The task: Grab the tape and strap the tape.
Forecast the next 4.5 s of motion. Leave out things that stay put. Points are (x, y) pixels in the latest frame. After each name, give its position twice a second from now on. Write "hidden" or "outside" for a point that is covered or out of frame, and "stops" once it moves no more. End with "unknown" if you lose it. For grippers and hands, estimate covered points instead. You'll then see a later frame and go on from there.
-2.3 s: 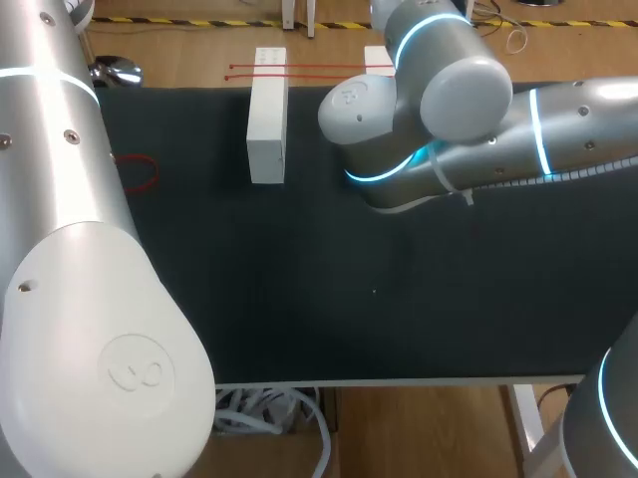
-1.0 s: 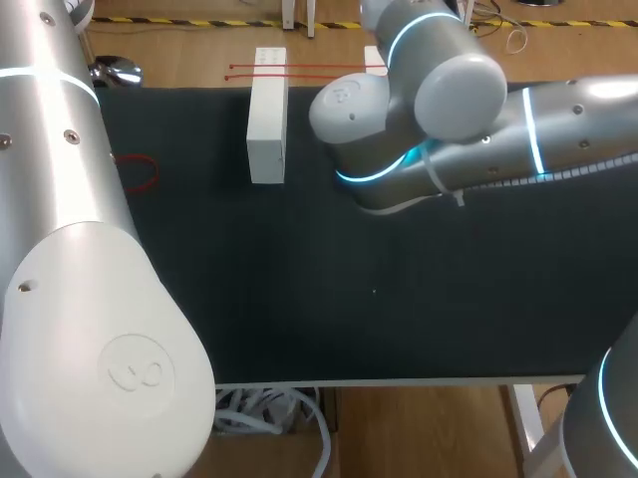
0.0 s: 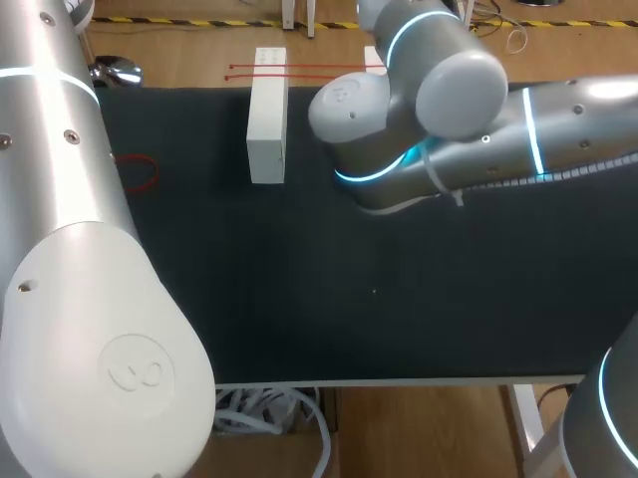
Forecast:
red zip tie: hidden hidden hidden hidden hidden hidden hidden (335, 6) (274, 50) (238, 76)

